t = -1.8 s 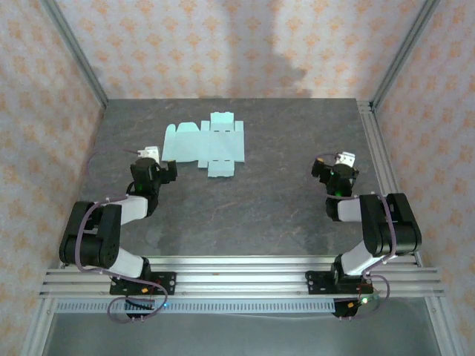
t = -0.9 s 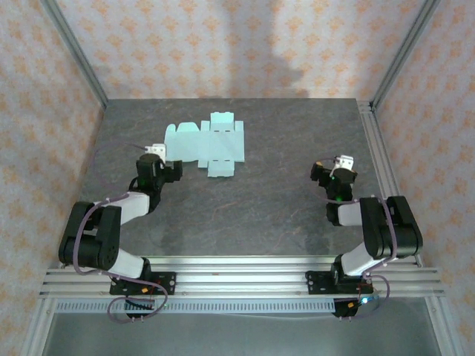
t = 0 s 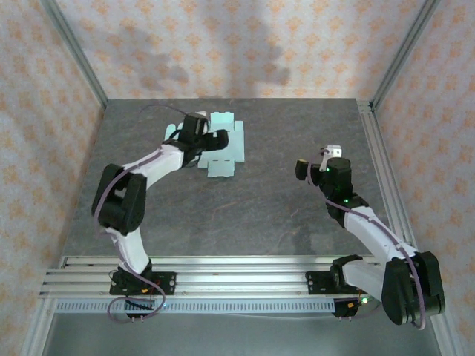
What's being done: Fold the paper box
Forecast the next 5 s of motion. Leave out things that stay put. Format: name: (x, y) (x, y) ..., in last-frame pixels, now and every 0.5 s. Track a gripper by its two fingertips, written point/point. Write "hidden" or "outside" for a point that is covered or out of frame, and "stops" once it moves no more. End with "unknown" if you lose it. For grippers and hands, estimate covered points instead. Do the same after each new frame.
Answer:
light blue paper box: (207, 144) (209, 145) (213, 162) (215, 165) (223, 170) (232, 175) (237, 178) (239, 181) (240, 184) stops
robot's left gripper: (199, 139)/(222, 136) (224, 154)/(245, 152) (220, 174)/(241, 175) (188, 174)/(212, 171) (151, 185)/(175, 173) (151, 189)/(174, 177) (179, 180)/(201, 173) (224, 169)/(233, 167) (224, 182)/(230, 180) (219, 187)/(224, 185) (219, 187)/(224, 184)
robot's right gripper: (303, 161)/(329, 163) (308, 167)/(335, 169) (302, 164)/(326, 168) (274, 159)/(293, 163) (215, 174)/(231, 174) (230, 187)/(247, 188) (255, 186)/(275, 185) (281, 183)/(298, 191) (281, 180)/(295, 190) (278, 180)/(284, 187) (271, 181)/(279, 187)

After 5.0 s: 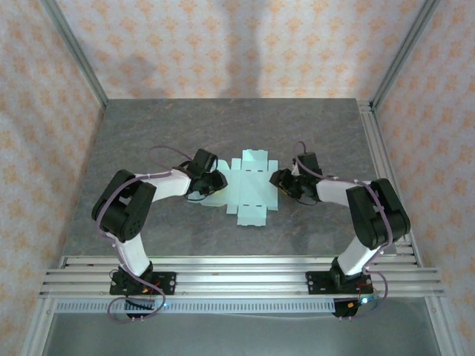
light blue paper box: (238, 186) (238, 186) (237, 186) (237, 186) (244, 187) (247, 189) (240, 194) (233, 198) stops
robot's left gripper: (219, 187)/(224, 184) (219, 187)/(223, 185) (219, 187)/(223, 185) (216, 188)/(228, 182) (205, 191)/(223, 184) (204, 193)/(222, 186) (205, 191)/(224, 185) (216, 193)/(226, 190) (220, 193)/(225, 191) stops
robot's right gripper: (272, 181)/(280, 187) (267, 180)/(276, 185) (264, 177)/(273, 181) (271, 176)/(271, 176) (281, 173)/(282, 173) (278, 172)/(278, 172) (268, 178)/(268, 178) (254, 183)/(264, 180) (266, 175)/(278, 175) (263, 185)/(265, 185) (262, 180)/(262, 180)

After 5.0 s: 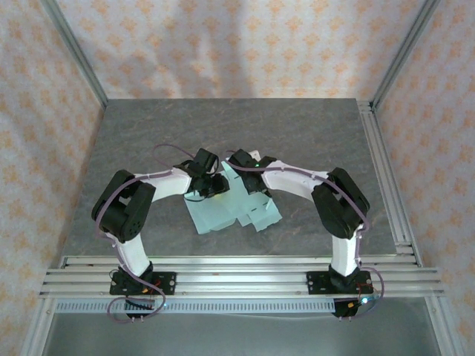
robot's right gripper: (262, 180)/(262, 180) (261, 179)/(272, 179) (258, 172)/(270, 172) (260, 180)/(265, 180) (260, 186)/(265, 184) (264, 157)/(276, 159) (262, 159)/(271, 162) (260, 164)/(270, 167) (257, 172)/(266, 173) (262, 174)/(262, 174) (261, 175)/(262, 175)

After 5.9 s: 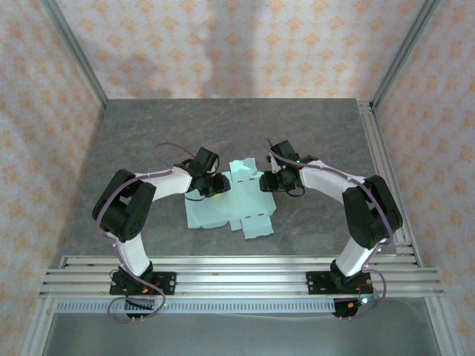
light blue paper box: (232, 198) (232, 199) (233, 201) (235, 203) (235, 205) (235, 206) stops
robot's left gripper: (221, 190)/(227, 188) (220, 190)/(228, 188) (209, 187)/(229, 181) (211, 173)/(233, 174) (219, 178)/(238, 182) (225, 181)/(241, 184) (228, 191)/(242, 195) (225, 182)/(244, 186) (212, 171)/(233, 176) (210, 168)/(232, 172) (209, 168)/(231, 172)
robot's right gripper: (264, 187)/(273, 186) (266, 190)/(266, 190) (270, 190)/(270, 190) (270, 190)/(270, 190) (267, 189)/(267, 189) (267, 189)/(267, 189) (268, 191)/(268, 191) (266, 192)/(271, 191) (270, 192)/(283, 190) (268, 197)/(273, 196) (268, 200)/(272, 199)

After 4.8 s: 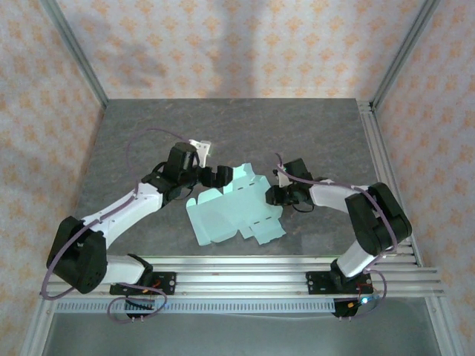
light blue paper box: (236, 208) (236, 208) (237, 207) (240, 207) (244, 206) (249, 207) (253, 205) (256, 201) (256, 199) stops
robot's left gripper: (209, 167)/(231, 172) (208, 168)/(230, 172) (209, 168)/(231, 172) (196, 164)/(218, 162) (188, 161)/(210, 156) (186, 160)/(208, 153) (194, 165)/(214, 159) (212, 168)/(229, 166) (212, 176)/(230, 174) stops
robot's right gripper: (267, 198)/(272, 198) (269, 201)/(272, 201) (271, 202)/(271, 202) (269, 194)/(269, 193) (269, 186)/(269, 185) (272, 178)/(272, 178) (270, 174)/(270, 174) (270, 170)/(270, 170) (269, 171)/(269, 171) (266, 168)/(266, 168) (266, 167)/(266, 167)

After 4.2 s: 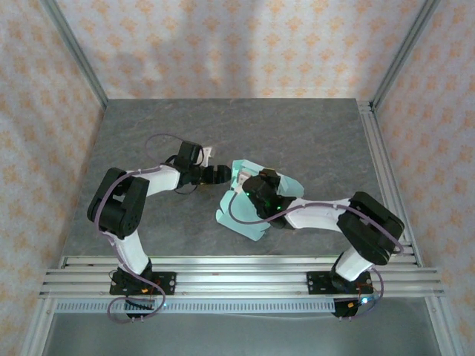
robot's left gripper: (212, 177)/(230, 175) (211, 177)/(229, 176) (211, 178)/(229, 178) (214, 178)/(229, 179) (219, 180)/(232, 181) (222, 181)/(232, 183) (226, 182)/(234, 183) (227, 183)/(235, 185) stops

